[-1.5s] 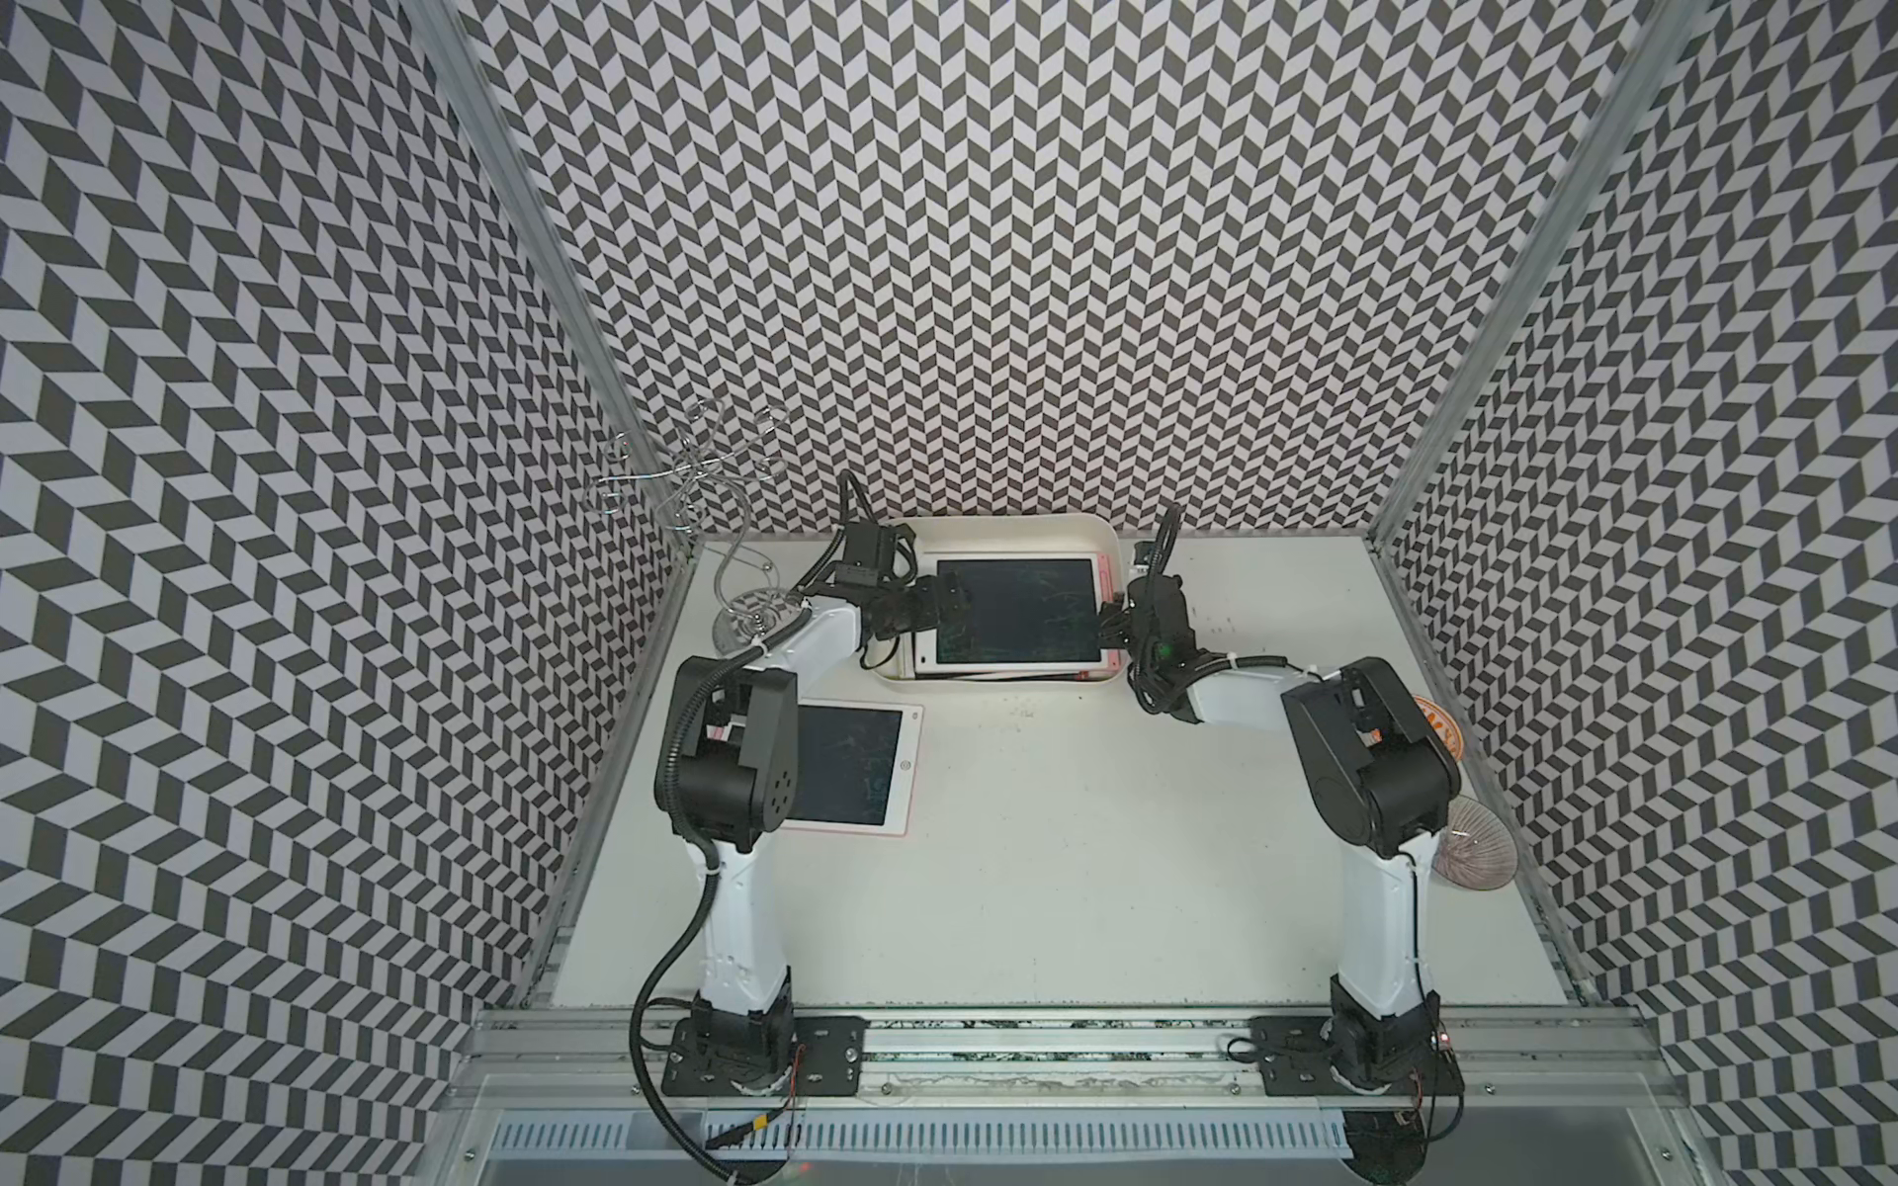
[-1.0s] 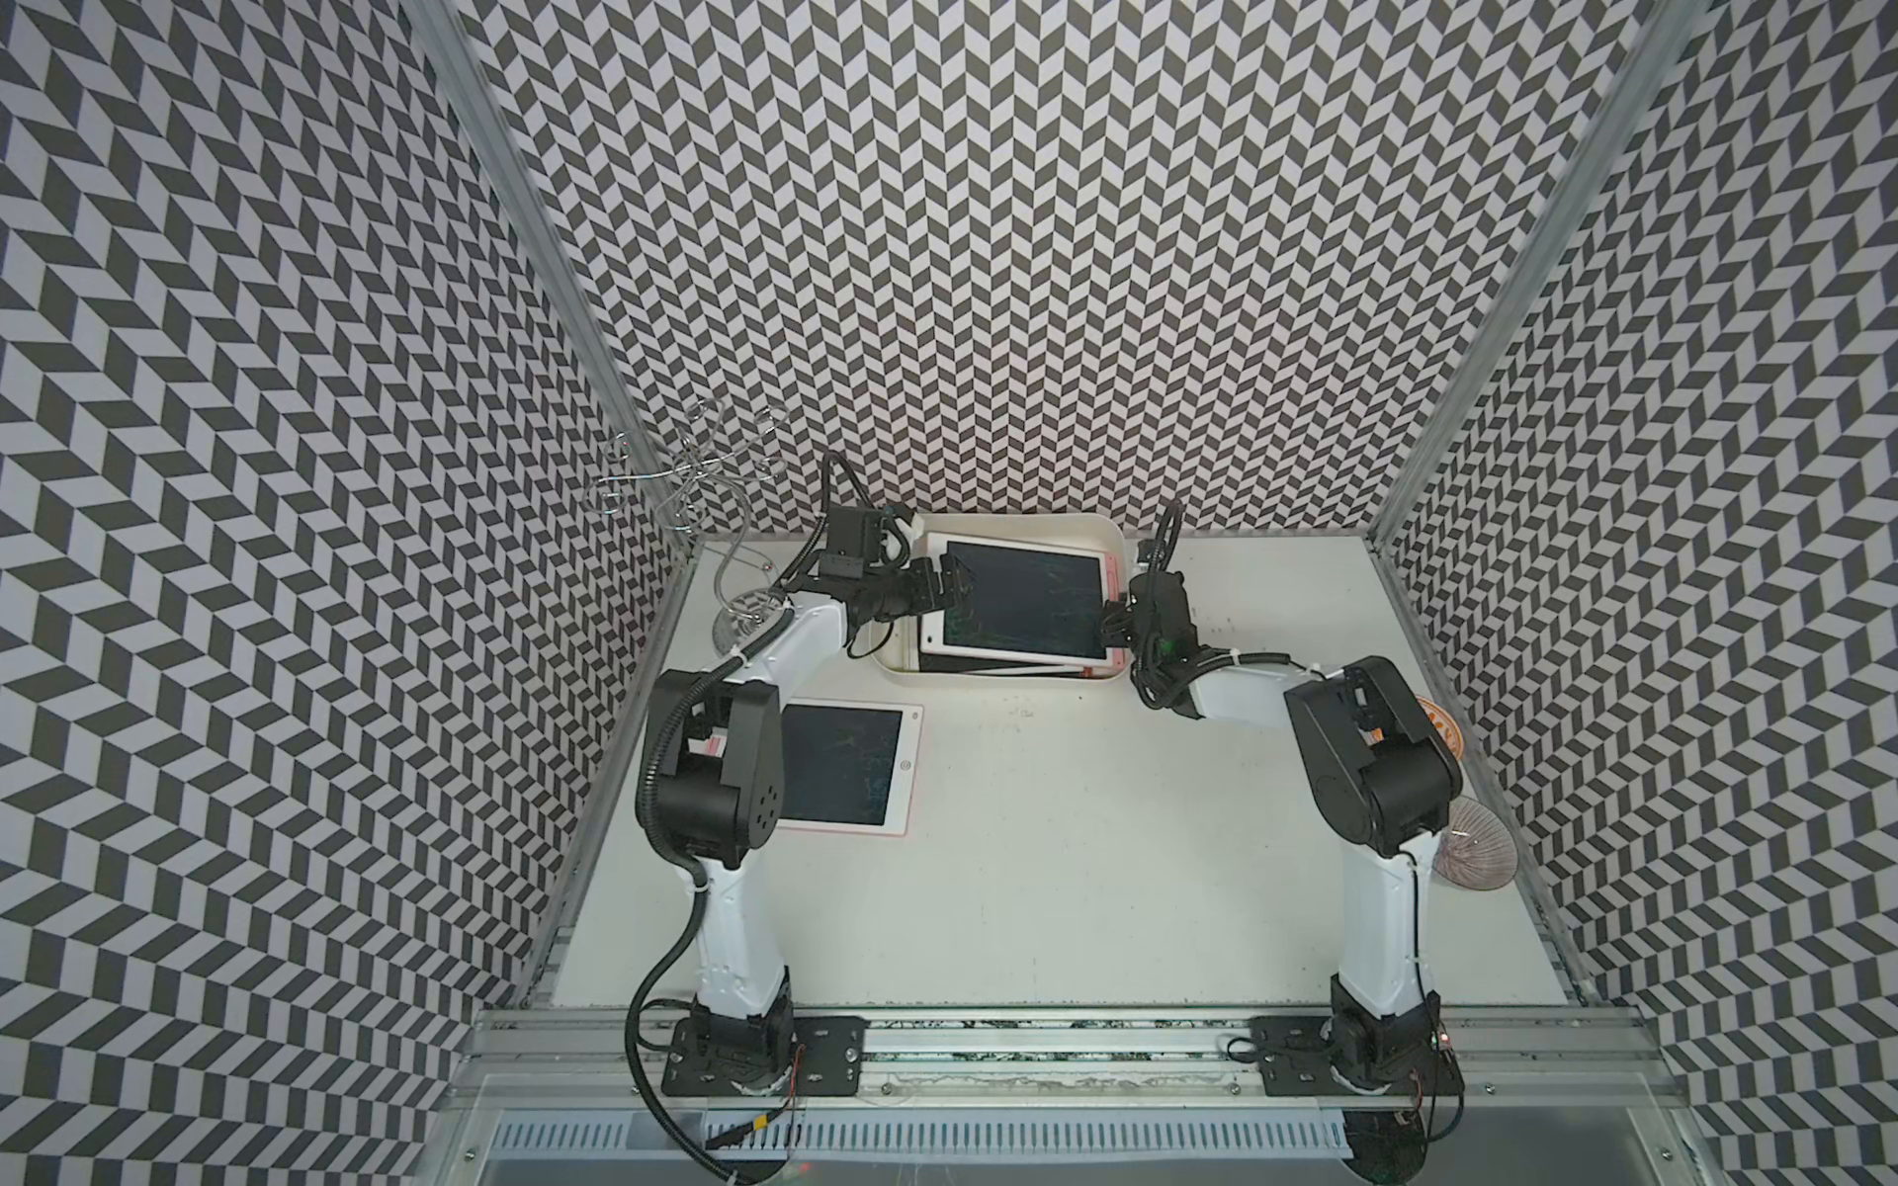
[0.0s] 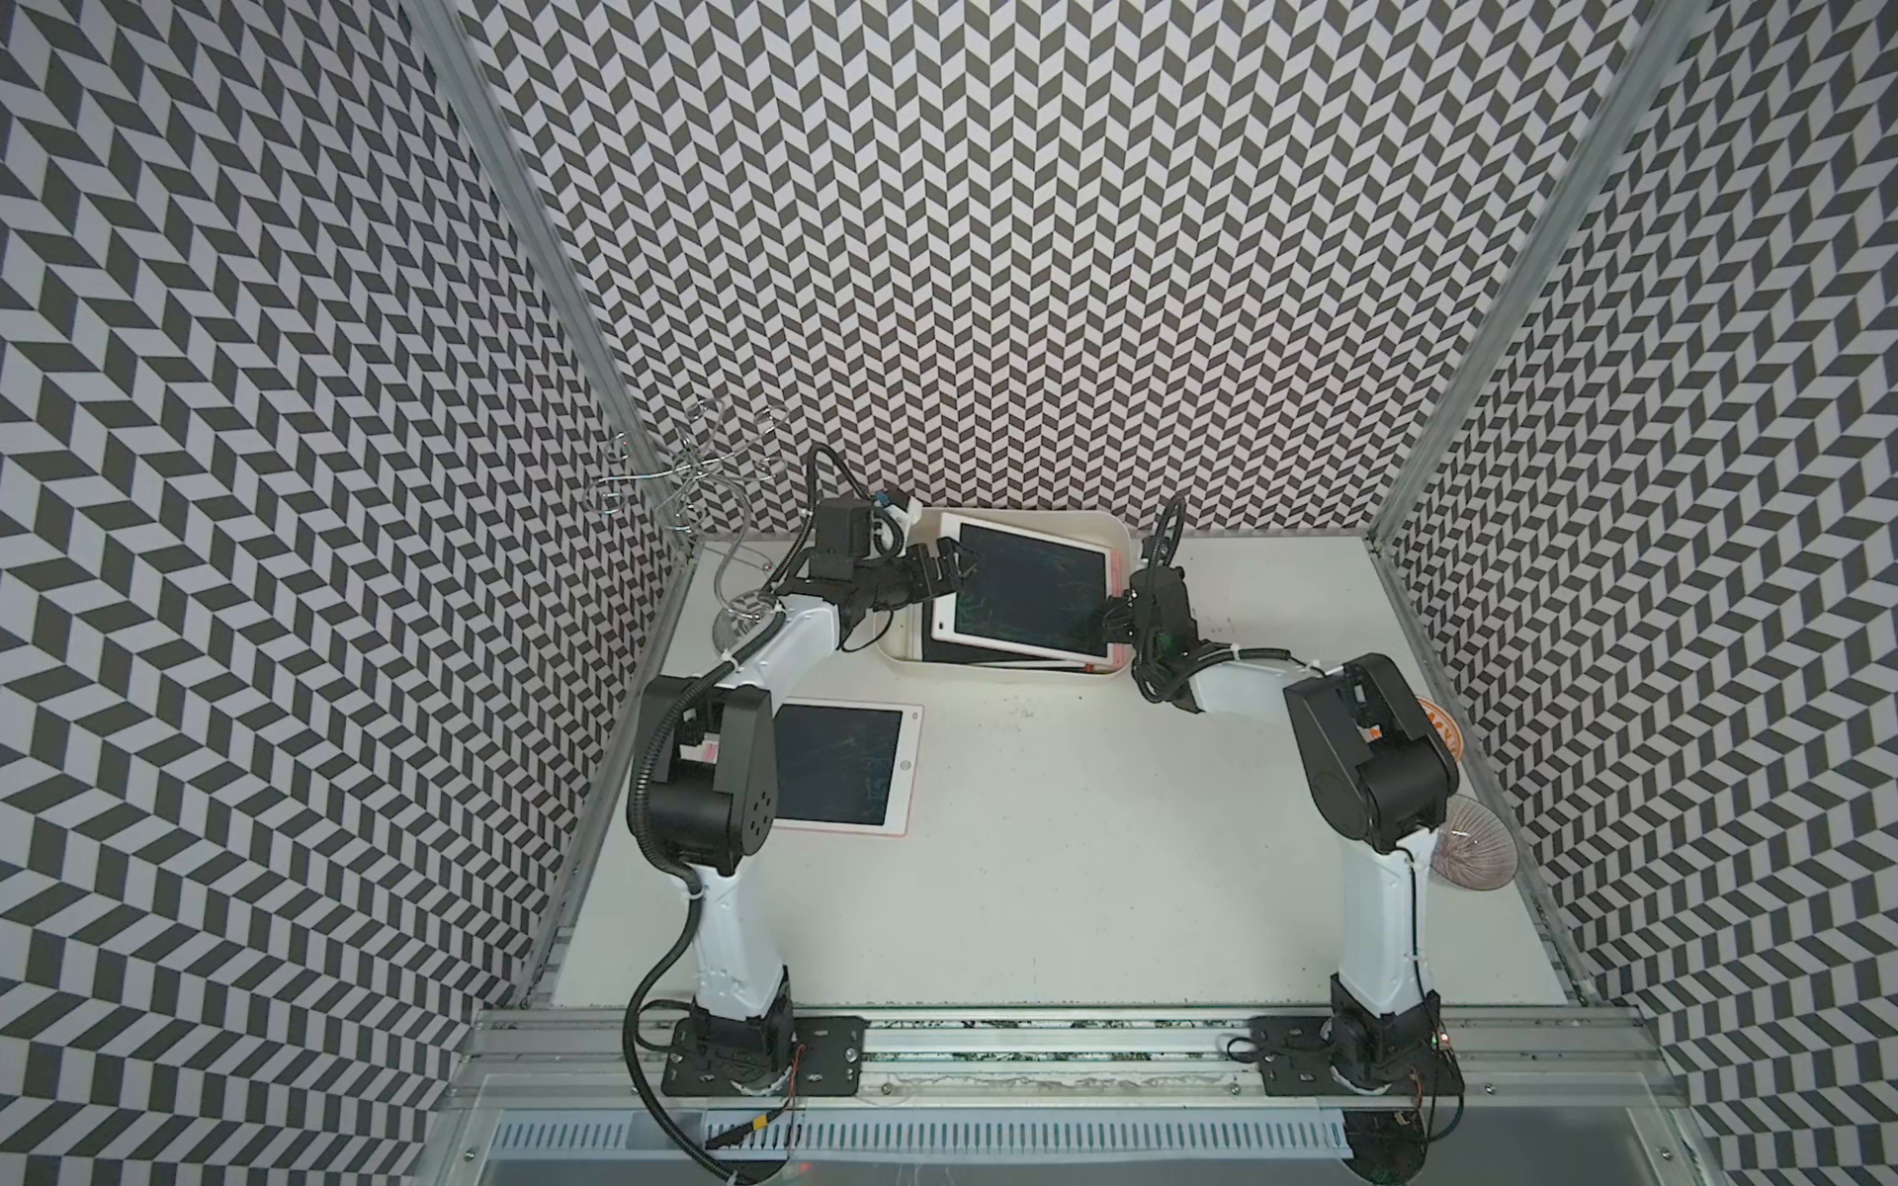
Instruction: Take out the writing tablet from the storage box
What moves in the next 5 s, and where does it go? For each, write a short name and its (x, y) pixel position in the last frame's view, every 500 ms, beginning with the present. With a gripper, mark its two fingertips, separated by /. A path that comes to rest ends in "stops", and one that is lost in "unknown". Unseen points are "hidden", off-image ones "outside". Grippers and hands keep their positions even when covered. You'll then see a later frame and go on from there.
pink-edged writing tablet: (1032, 590) (1022, 594) (1011, 599) (1013, 597) (1013, 593) (1011, 587) (995, 573) (979, 560) (1035, 557) (1139, 560) (1183, 579)
white writing tablet: (999, 617) (994, 618) (988, 620) (986, 620) (982, 620) (976, 620) (968, 622) stops
cream storage box: (1011, 596) (1004, 599) (996, 602) (996, 604) (994, 606) (988, 608) stops
robot's left gripper: (941, 577)/(986, 561) (975, 586)/(1016, 572) (944, 596)/(986, 582) (943, 596)/(961, 591) (953, 590)/(955, 589) (950, 584)/(952, 583) (935, 576)/(937, 575) (923, 563)/(925, 562) (938, 533)/(940, 531) (1067, 558)/(1068, 557) (1130, 588)/(1131, 587)
robot's right gripper: (1121, 593)/(1123, 593) (1108, 592)/(1110, 592) (1107, 592)/(1109, 592) (1108, 593)/(1110, 593) (1110, 595)/(1112, 595) (1098, 591)/(1100, 591) (1090, 594)/(1092, 595) (1061, 572)/(1117, 587) (1132, 482)/(1196, 503) (1216, 497)/(1275, 526) (1241, 533)/(1295, 565)

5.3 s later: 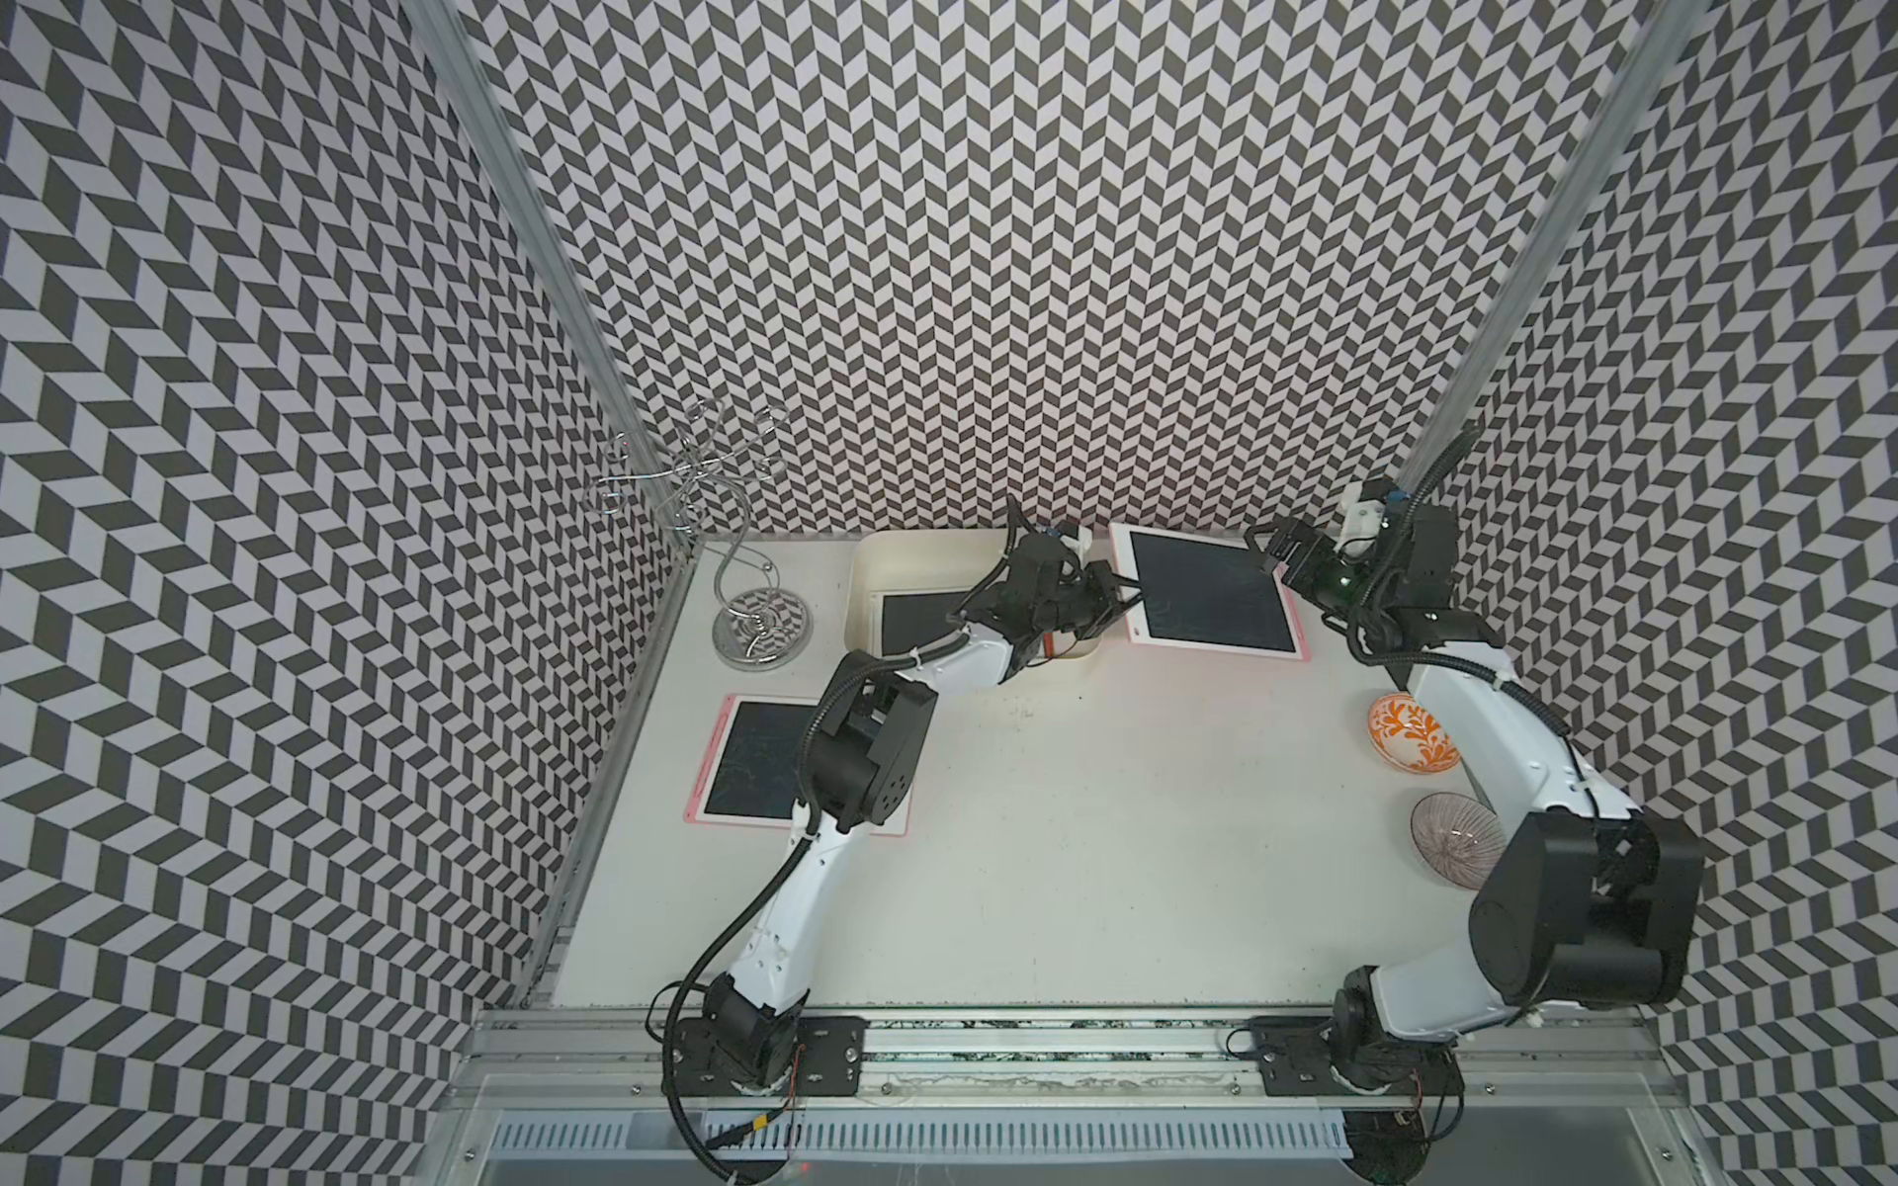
pink-edged writing tablet: (1210, 590) (1222, 602) (1219, 612) (1215, 620) stops
robot's left gripper: (1149, 590)/(1150, 588) (1166, 600)/(1168, 598) (1154, 608)/(1174, 590) (1132, 608)/(1174, 582) (1109, 601)/(1164, 579) (1082, 549)/(1149, 536) (960, 570)/(1028, 558) (833, 587)/(896, 569) (829, 627)/(882, 611) (832, 647)/(876, 635) (834, 650)/(869, 640)
robot's right gripper: (1250, 533)/(1300, 565) (1255, 534)/(1302, 567) (1254, 533)/(1298, 565) (1254, 533)/(1297, 565) (1251, 535)/(1294, 568) (1220, 535)/(1268, 565) (1100, 564)/(1155, 581) (996, 584)/(1056, 592) (990, 605)/(1049, 608) stops

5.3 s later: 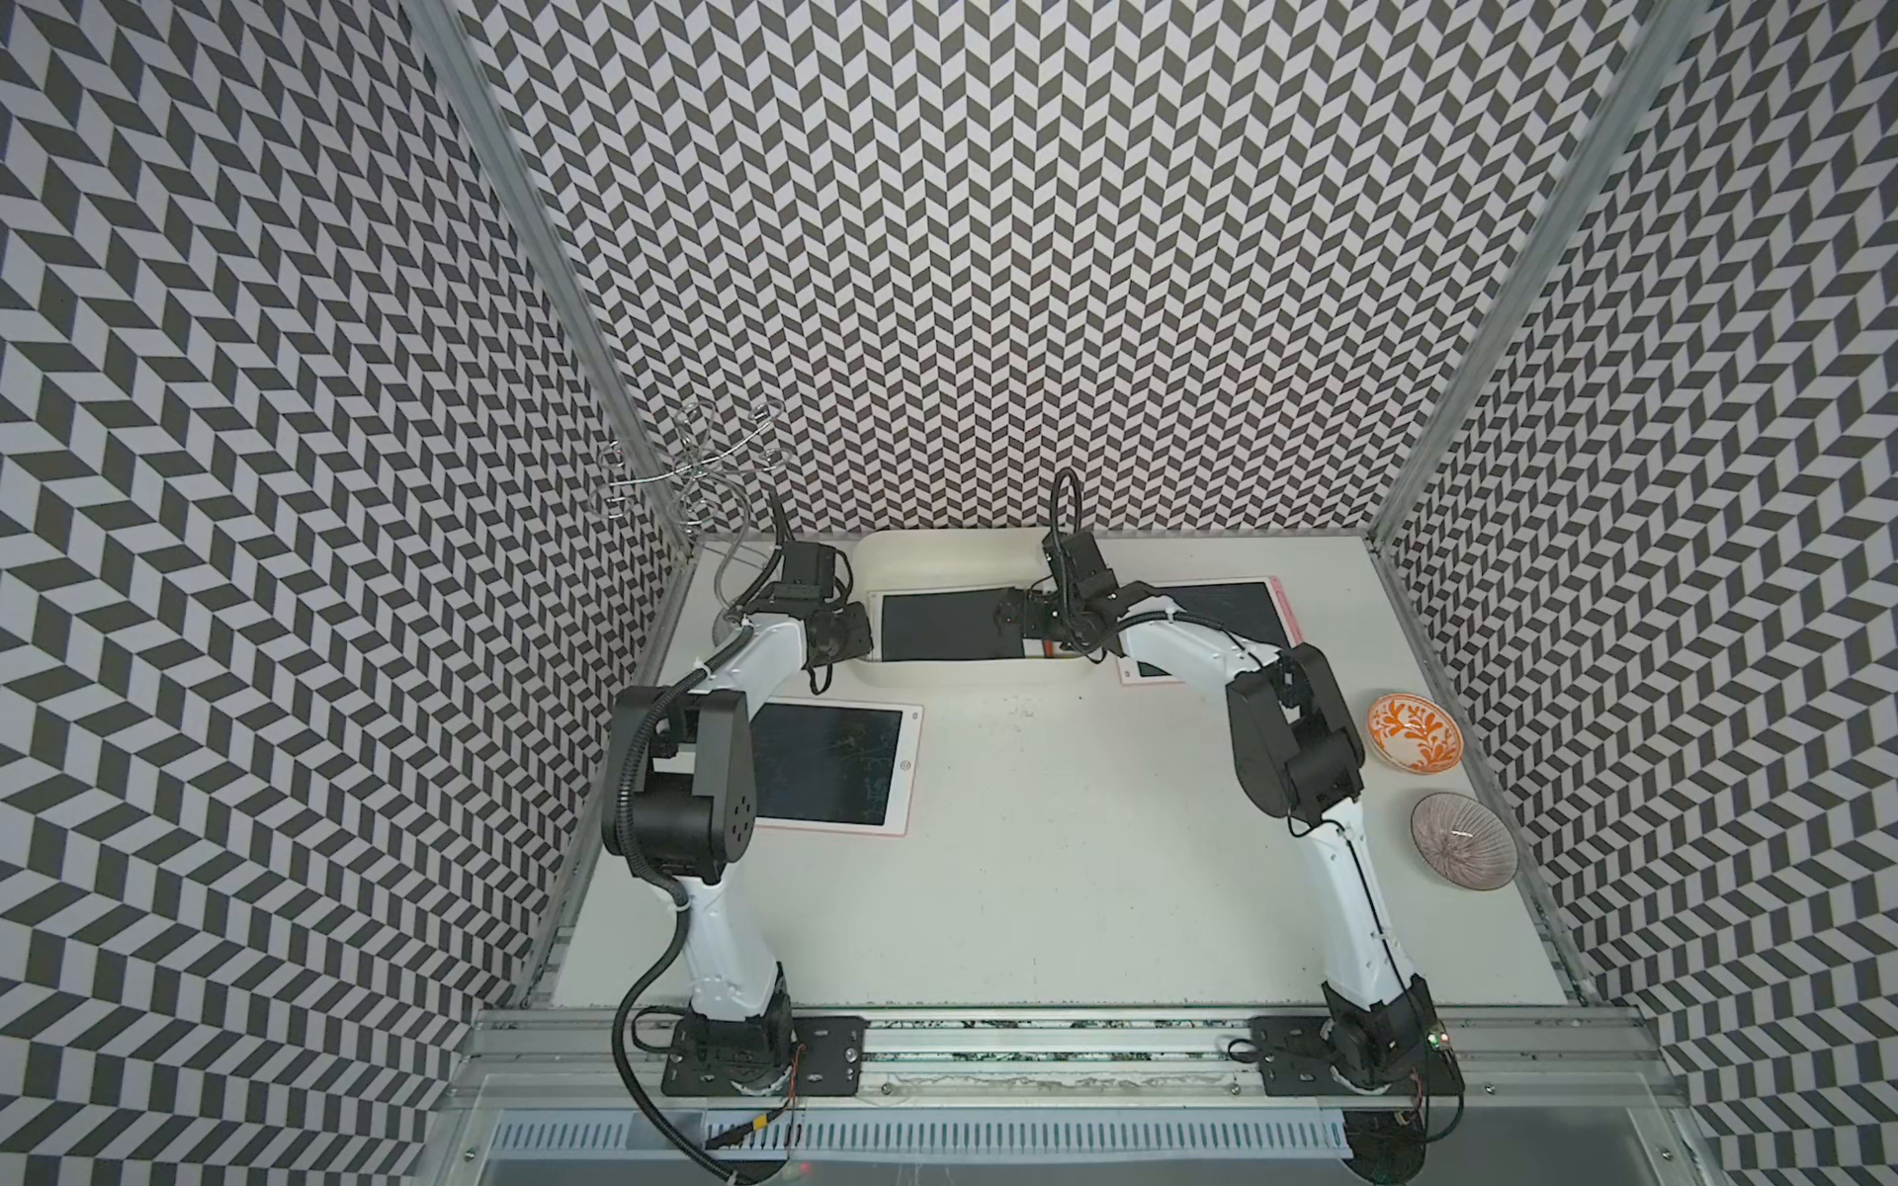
white writing tablet: (958, 626) (958, 626) (958, 626) (949, 626) (943, 621) (939, 614) (934, 601) (931, 596) (931, 590) (946, 593) (976, 569)
robot's right gripper: (997, 614)/(1054, 618) (1000, 614)/(1057, 618) (1000, 620)/(1055, 625) (992, 621)/(1041, 626) (976, 623)/(1019, 629) (971, 625)/(1011, 633) (966, 586)/(1001, 593) (972, 582)/(1003, 591) (994, 600)/(996, 601) (1007, 598)/(1009, 600) (1040, 570)/(1041, 572)

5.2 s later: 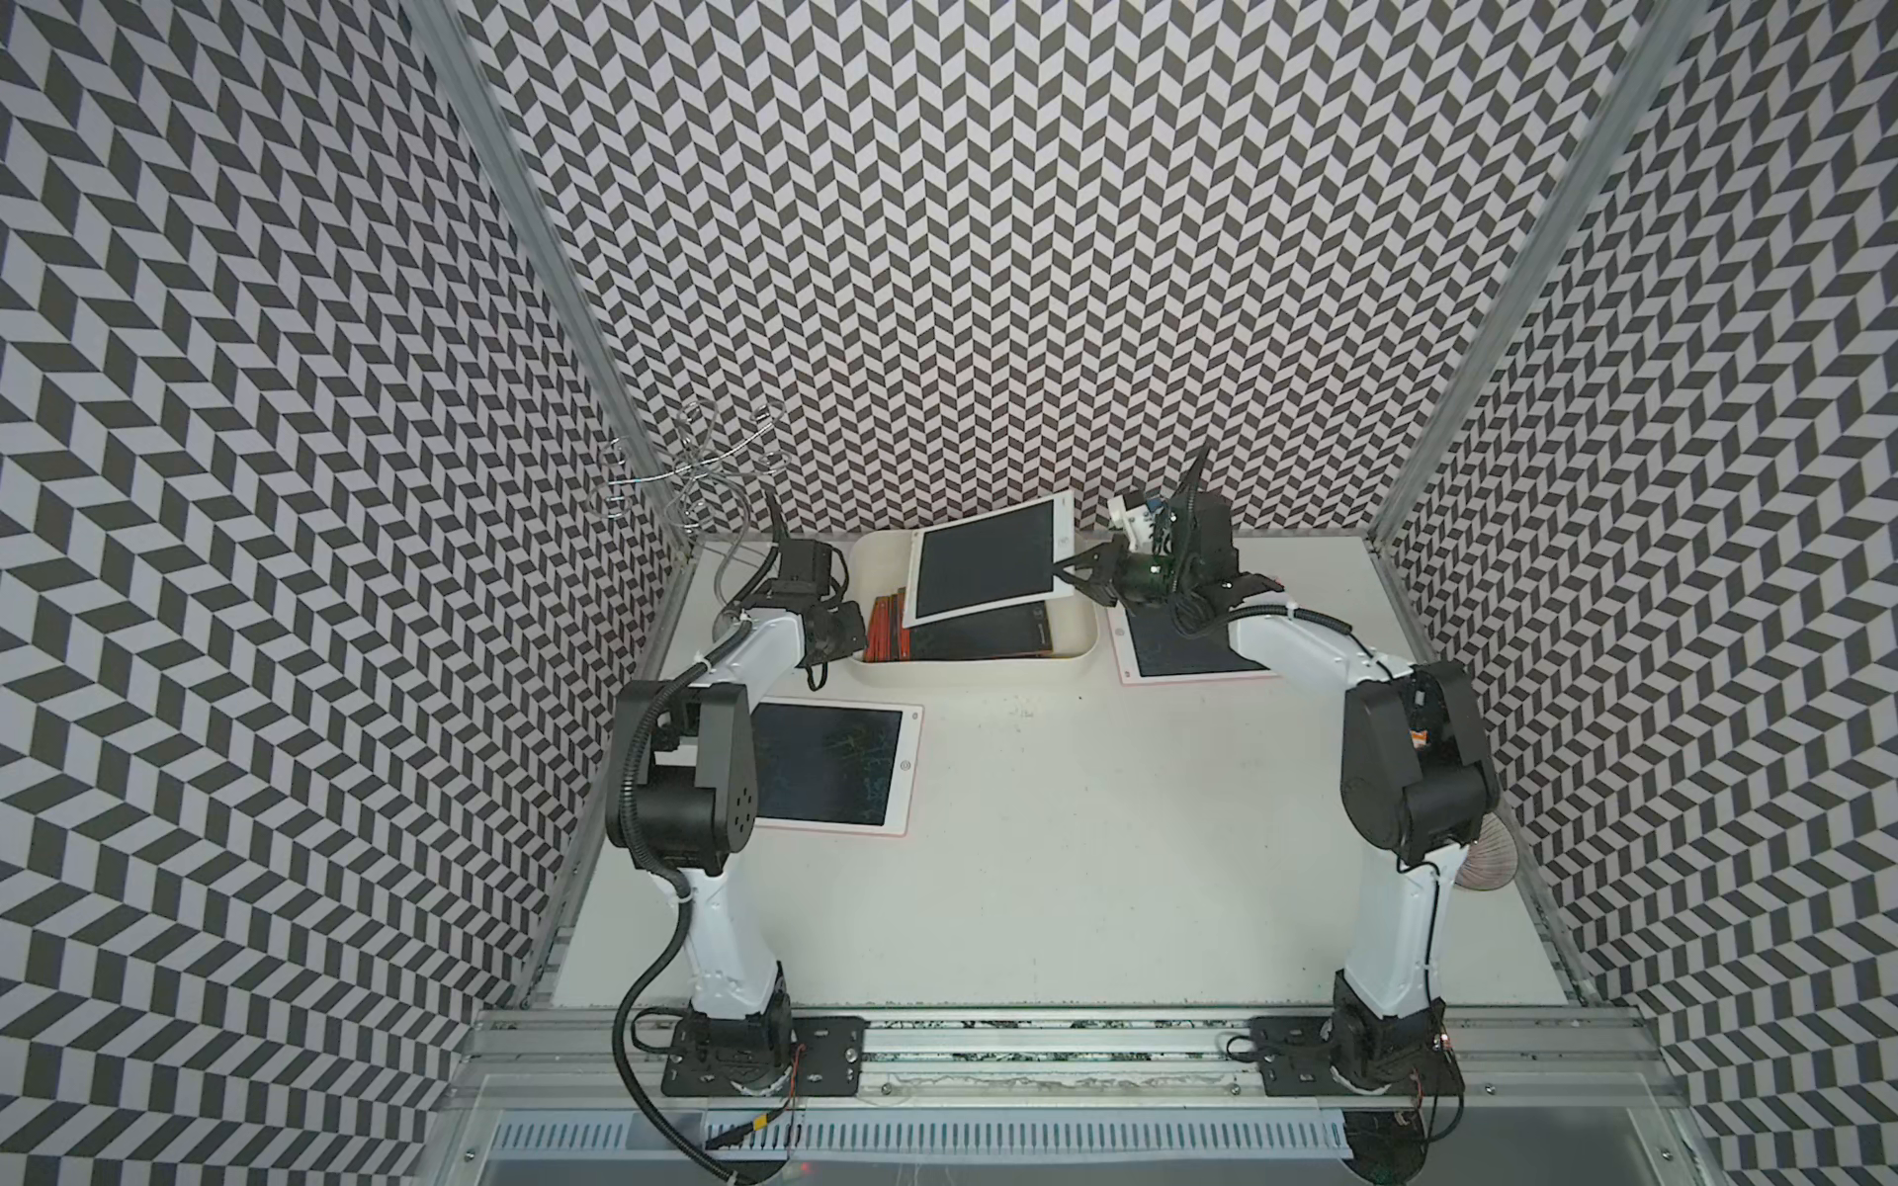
white writing tablet: (991, 557) (1010, 608) (1027, 676) (1035, 728) (1032, 734) (1029, 740) stops
robot's left gripper: (846, 640)/(848, 640) (827, 614)/(882, 598) (851, 619)/(918, 605) (856, 658)/(922, 643) (859, 665)/(924, 650) (863, 670)/(927, 655) (864, 670)/(928, 656) (860, 670)/(923, 655) (868, 625)/(932, 612) (891, 614)/(954, 599) (896, 622)/(958, 609)
robot's right gripper: (1056, 567)/(1057, 569) (1084, 604)/(1085, 606) (1105, 691)/(1107, 693) (1110, 739)/(1111, 741) (1106, 746)/(1107, 748) (1102, 747)/(1107, 754) (1105, 747)/(1121, 765) (1108, 732)/(1145, 766) (1122, 619)/(1175, 640) (1079, 572)/(1131, 581) (1071, 605)/(1113, 609)

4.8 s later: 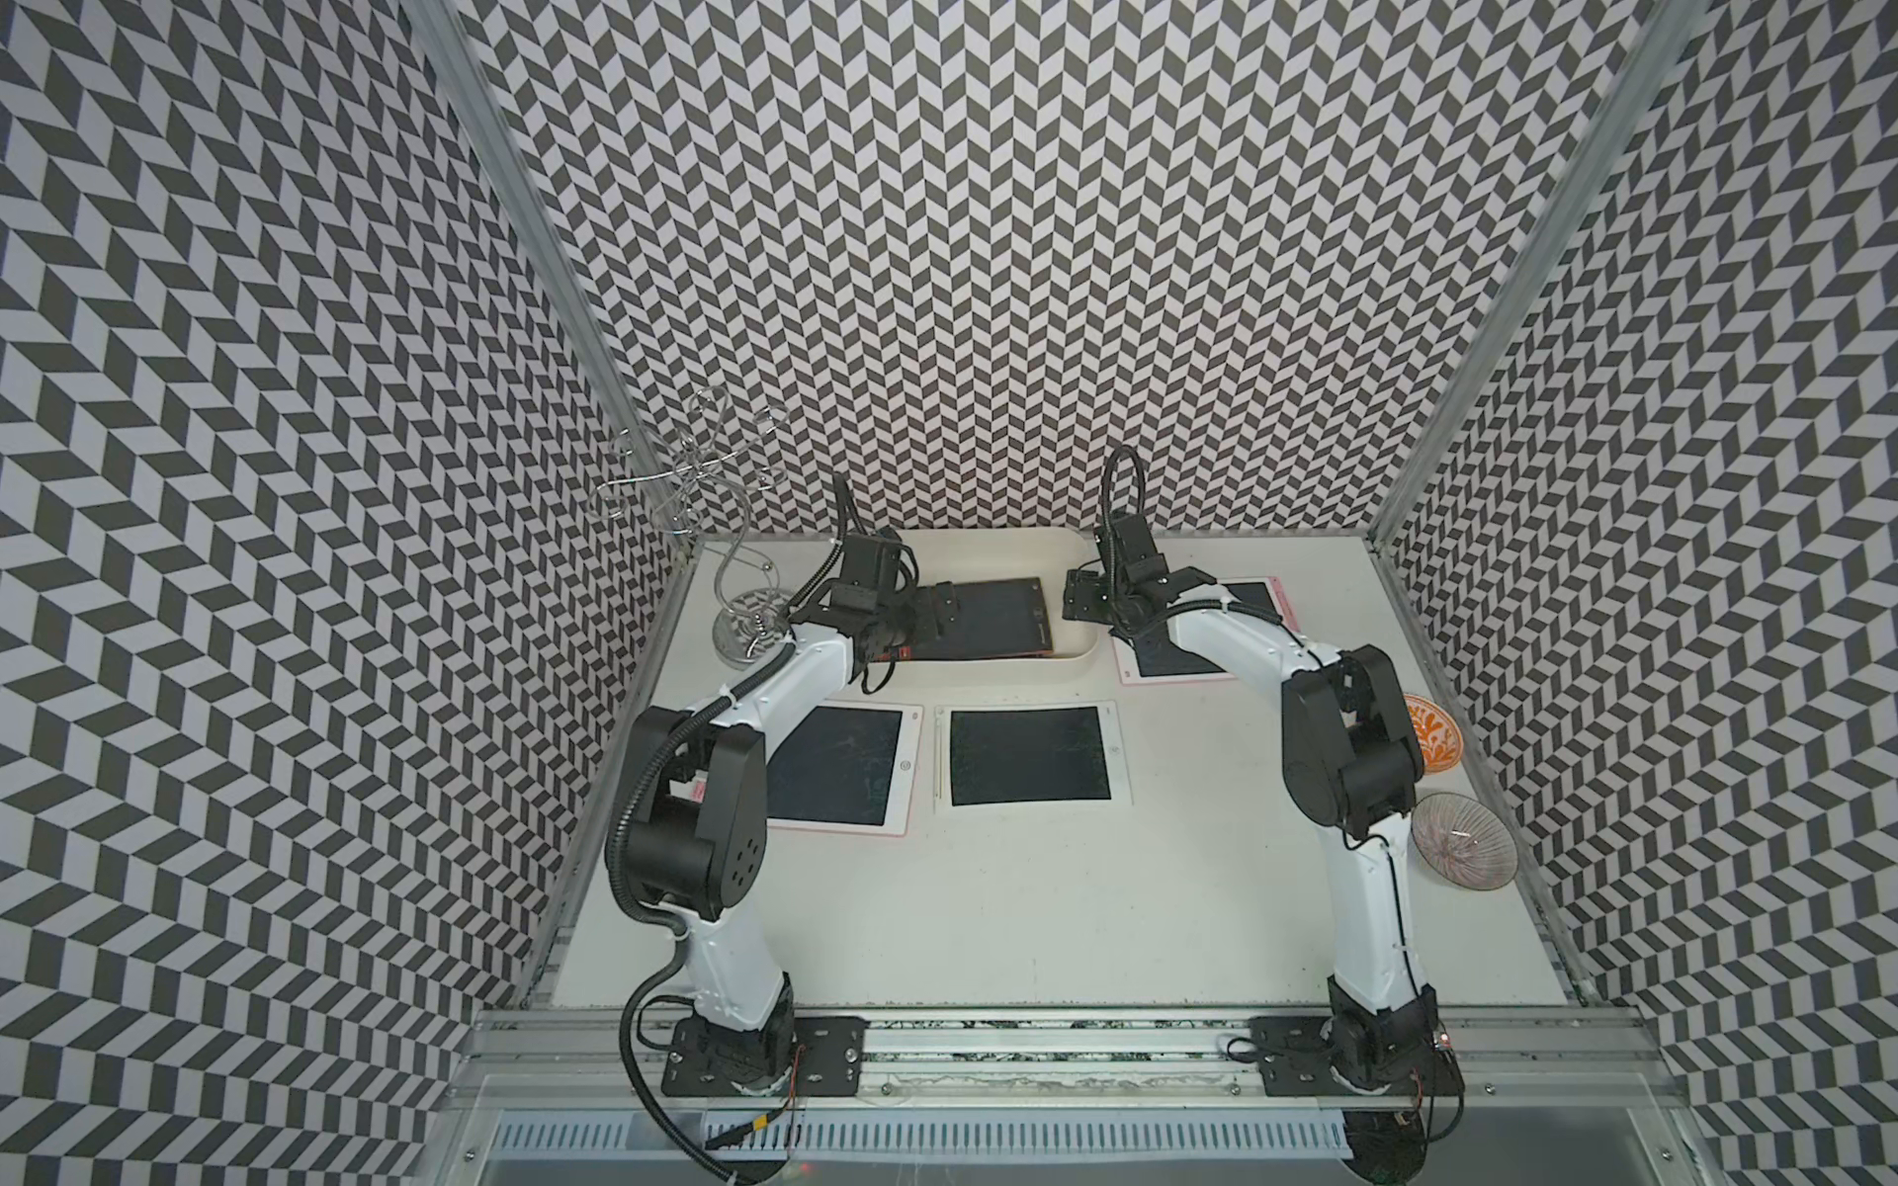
red writing tablet: (976, 620) (976, 620) (976, 620) (976, 620) (976, 620) (976, 620) (991, 620) (1007, 619) stops
robot's left gripper: (896, 620)/(958, 606) (898, 630)/(959, 617) (903, 619)/(963, 605) (901, 627)/(960, 614) (894, 629)/(954, 616) (898, 626)/(956, 613) (912, 619)/(969, 605) (940, 619)/(993, 601) (944, 618)/(993, 596) (946, 619)/(995, 594) (948, 606)/(995, 580)

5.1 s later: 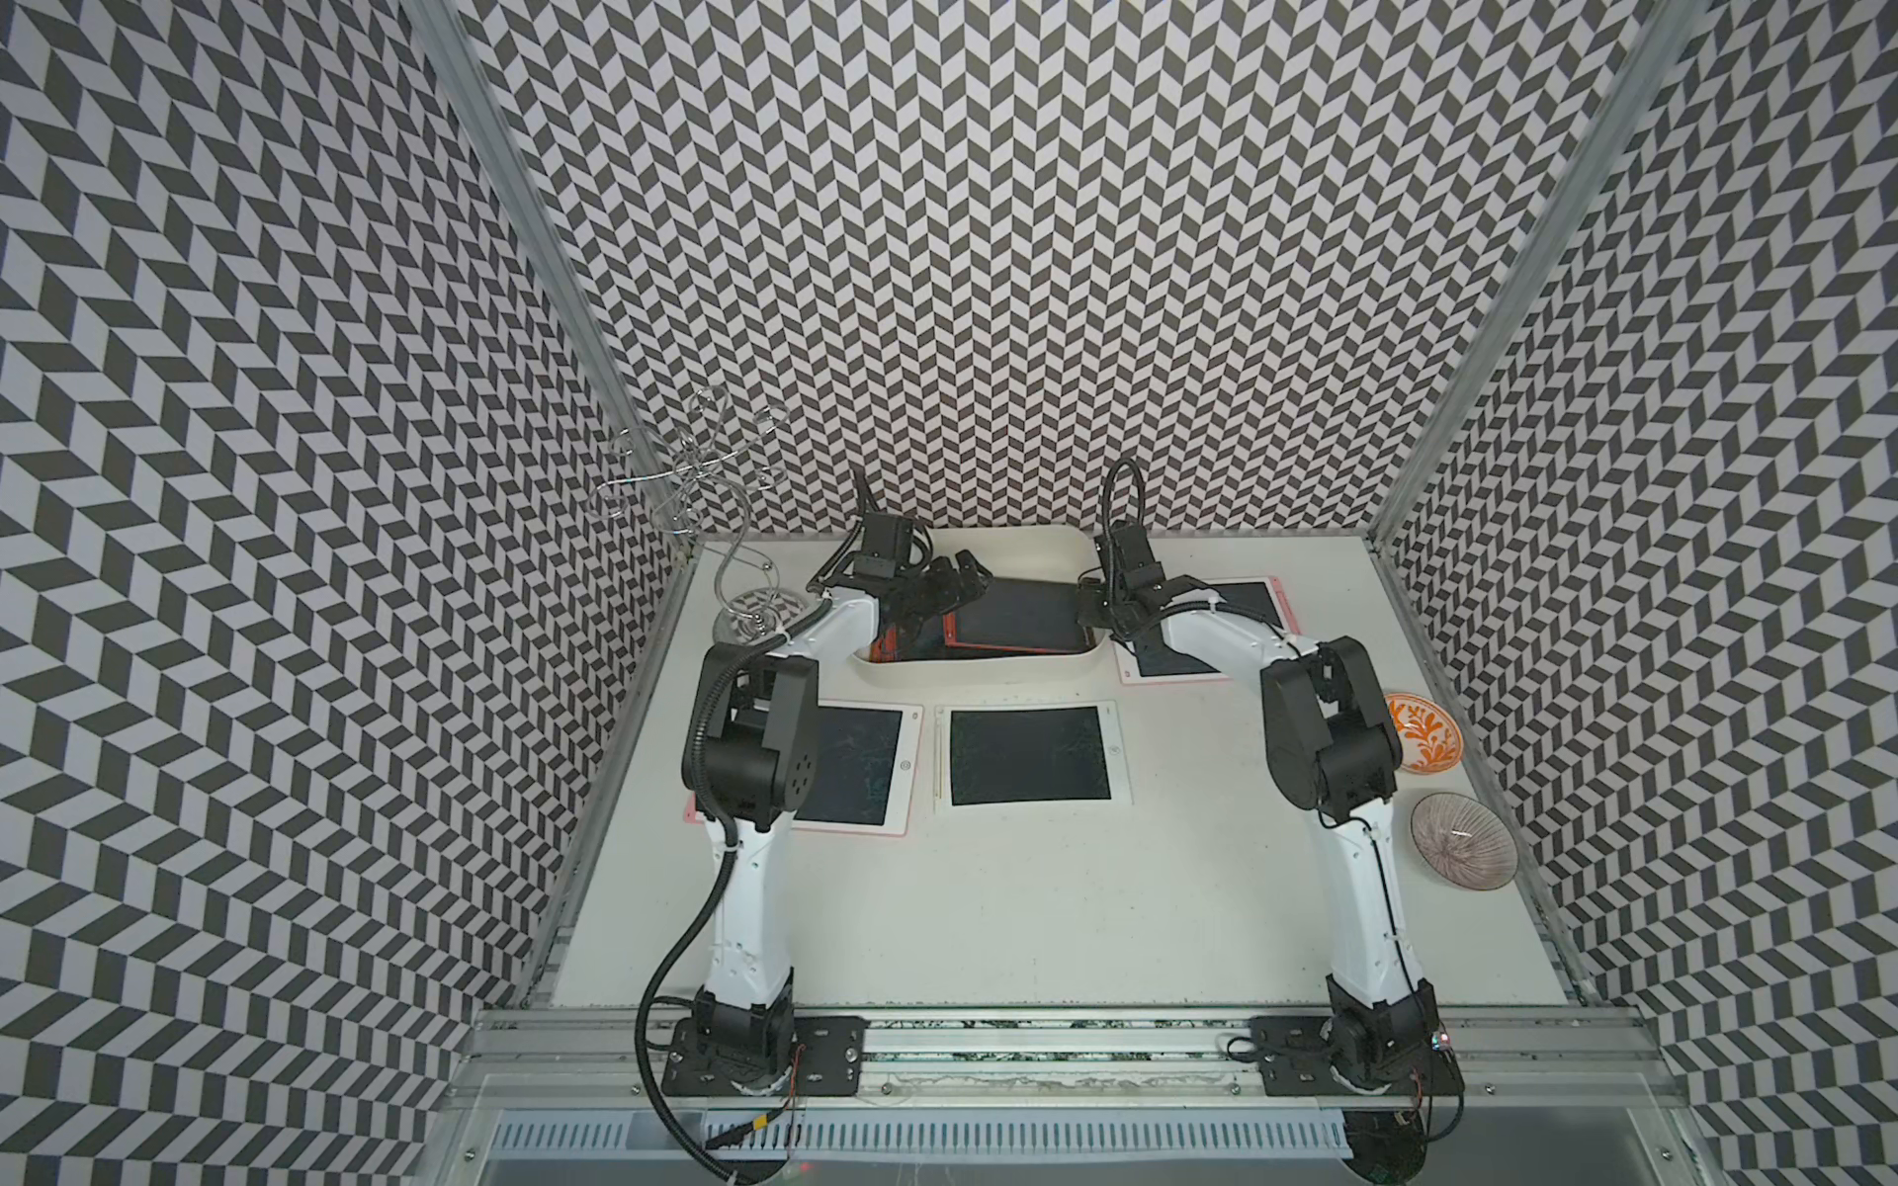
red writing tablet: (1020, 614) (1021, 608) (1021, 607) (1014, 605) (1014, 604) (1014, 597) (1013, 592) (1009, 584) (1003, 575) (1032, 606) (1103, 658)
robot's left gripper: (948, 605)/(995, 578) (959, 592)/(1004, 563) (979, 600)/(1023, 573) (956, 605)/(995, 585) (953, 602)/(975, 592) (961, 593)/(963, 591) (967, 582)/(968, 581) (962, 569)/(963, 568) (953, 555)/(955, 554) (973, 606)/(974, 605) (1037, 656)/(1038, 655)
robot's right gripper: (1091, 603)/(1094, 603) (1090, 603)/(1093, 603) (1088, 603)/(1090, 604) (1088, 603)/(1090, 603) (1088, 603)/(1090, 603) (1088, 603)/(1090, 603) (1088, 603)/(1090, 603) (1066, 604)/(1107, 610) (1076, 543)/(1142, 556) (1129, 539)/(1199, 556) (1150, 579)/(1218, 597)

